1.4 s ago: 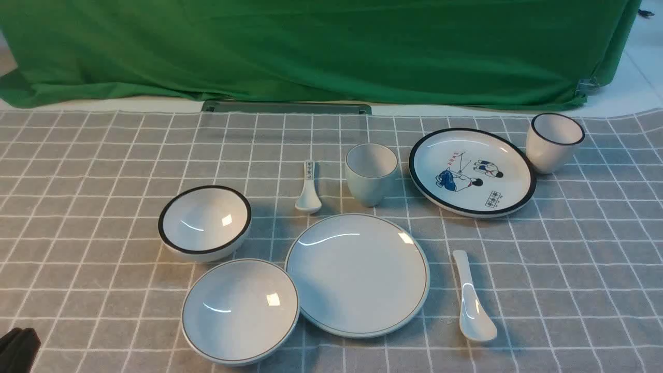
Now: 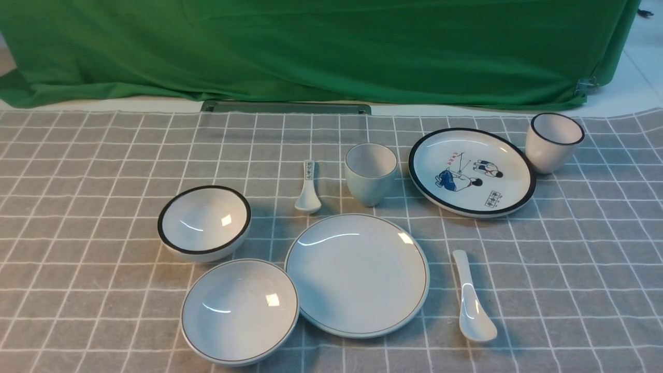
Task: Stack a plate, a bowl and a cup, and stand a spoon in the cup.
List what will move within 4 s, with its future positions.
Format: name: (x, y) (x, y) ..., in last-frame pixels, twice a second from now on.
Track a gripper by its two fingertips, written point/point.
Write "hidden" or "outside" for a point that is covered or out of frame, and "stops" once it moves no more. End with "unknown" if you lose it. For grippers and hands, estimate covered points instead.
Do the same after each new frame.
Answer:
white bowl with thin rim line: (240, 312) (240, 312) (240, 312) (240, 312) (245, 280) (363, 258) stops
robot's left gripper: outside (25, 231)/(27, 230) (174, 298)/(174, 298) (170, 304)/(205, 306) (185, 286)/(188, 286) (315, 245)/(317, 246) (317, 249)/(328, 250) (329, 135)/(364, 133) (342, 163)/(368, 162)
robot's right gripper: outside outside outside (646, 278)/(648, 278) (645, 277)/(648, 276) (642, 268)/(645, 267) stops

